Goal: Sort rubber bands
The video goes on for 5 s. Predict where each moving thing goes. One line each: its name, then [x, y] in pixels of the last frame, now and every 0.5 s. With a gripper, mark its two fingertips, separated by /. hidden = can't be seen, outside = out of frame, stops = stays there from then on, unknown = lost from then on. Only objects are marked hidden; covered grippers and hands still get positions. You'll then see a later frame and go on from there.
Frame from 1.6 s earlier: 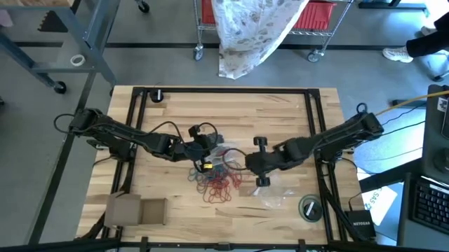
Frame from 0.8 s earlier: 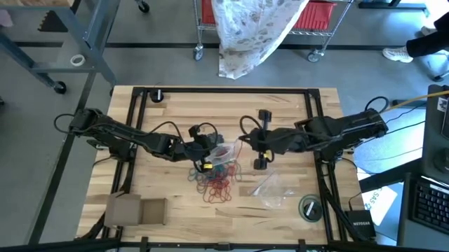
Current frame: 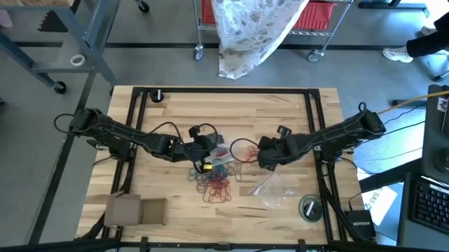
red rubber band: [253, 152] [262, 153] [271, 155] [273, 155] [273, 155] [273, 155] [273, 155] [268, 154] [244, 146] [253, 131] [244, 136]
red rubber band: [249, 157] [251, 157] [252, 158] [253, 158] [253, 158] [253, 156] [253, 157] [251, 157] [242, 154] [256, 142] [257, 146]
robot's right gripper: [270, 146]/[270, 146] [254, 158]/[255, 149] [249, 154]/[250, 149] [248, 153]/[250, 150] [244, 150]/[244, 150] [249, 151]/[250, 149] [247, 153]/[250, 150] [242, 148]/[242, 148] [247, 140]/[247, 140] [252, 142]/[252, 142] [242, 142]/[242, 142]

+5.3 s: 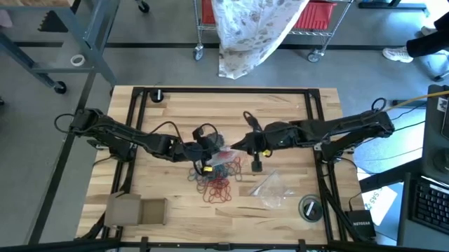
red rubber band: [229, 150] [224, 150] [224, 150] [222, 151] [221, 151] stops
robot's left gripper: [220, 150]/[220, 150] [220, 152]/[220, 152] [220, 152]/[220, 152] [218, 148]/[218, 148] [214, 144]/[214, 144] [215, 146]/[215, 146] [216, 144]/[216, 144] [215, 143]/[215, 143] [214, 142]/[214, 142] [214, 146]/[214, 146] [217, 145]/[217, 145]
robot's right gripper: [231, 147]/[231, 147] [223, 147]/[223, 147] [225, 148]/[225, 148] [226, 154]/[226, 154] [225, 154]/[225, 154] [222, 147]/[222, 147] [222, 146]/[222, 146] [221, 147]/[221, 147] [232, 149]/[231, 140] [247, 145]/[247, 137] [232, 157]/[232, 149]

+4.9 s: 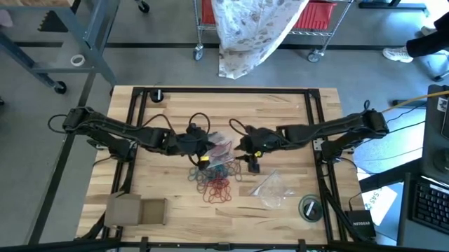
red rubber band: hidden hidden hidden hidden [257, 146] [257, 146] [257, 146] [257, 146] [248, 145] [234, 145] [222, 152]
robot's right gripper: [235, 158]/[235, 150] [223, 163]/[222, 155] [222, 158]/[221, 150] [243, 156]/[244, 148] [261, 139]/[266, 135] [257, 140]/[263, 137] [255, 138]/[260, 135] [254, 137]/[254, 137] [246, 137]/[246, 137] [232, 138]/[232, 138] [221, 151]/[221, 151]

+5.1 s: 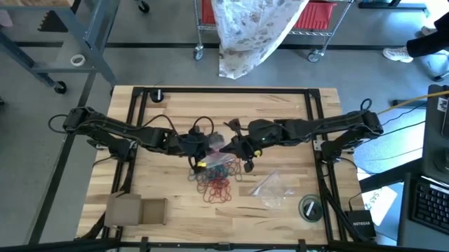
red rubber band: [220, 154] [219, 153] [218, 152] [219, 149] [218, 148] [217, 147] [215, 144] stops
robot's left gripper: [214, 152]/[214, 152] [214, 153]/[214, 153] [214, 150]/[214, 150] [214, 147]/[214, 147] [216, 146]/[216, 146] [214, 139]/[214, 139] [212, 138]/[212, 138] [209, 140]/[209, 140] stops
robot's right gripper: [220, 151]/[220, 151] [216, 149]/[216, 149] [221, 143]/[221, 143] [222, 137]/[222, 137] [222, 143]/[222, 143] [221, 148]/[221, 148] [222, 142]/[222, 142] [226, 143]/[226, 136] [232, 161]/[232, 154] [219, 158]/[219, 151] [217, 158]/[216, 151]

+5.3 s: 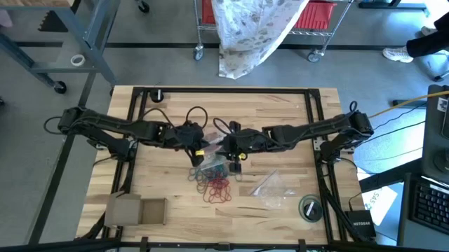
red rubber band: hidden [235, 163] [235, 163] [235, 163] [232, 156] [223, 149] [213, 143] stops
robot's right gripper: [216, 152]/[216, 145] [232, 167]/[231, 160] [238, 161]/[239, 156] [237, 156]/[237, 154] [234, 149]/[234, 149] [219, 138]/[219, 138] [212, 139]/[212, 139] [219, 140]/[219, 140] [220, 137]/[220, 137] [217, 142]/[219, 134] [230, 172]/[229, 162]

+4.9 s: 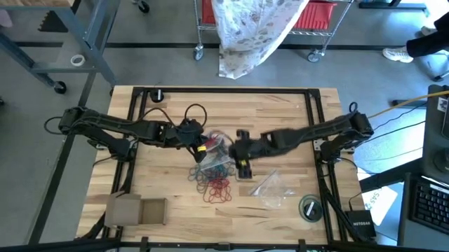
red rubber band: [222, 184] [222, 184] [222, 184] [222, 182] [220, 166] [216, 147] [213, 140] stops
robot's right gripper: [229, 163]/[229, 152] [233, 188]/[232, 181] [228, 185]/[228, 181] [230, 179]/[230, 179] [221, 158]/[221, 158] [217, 137]/[217, 137] [216, 130]/[216, 130] [213, 129]/[213, 129] [215, 137]/[215, 137] [219, 148]/[219, 148] [215, 134]/[215, 134]

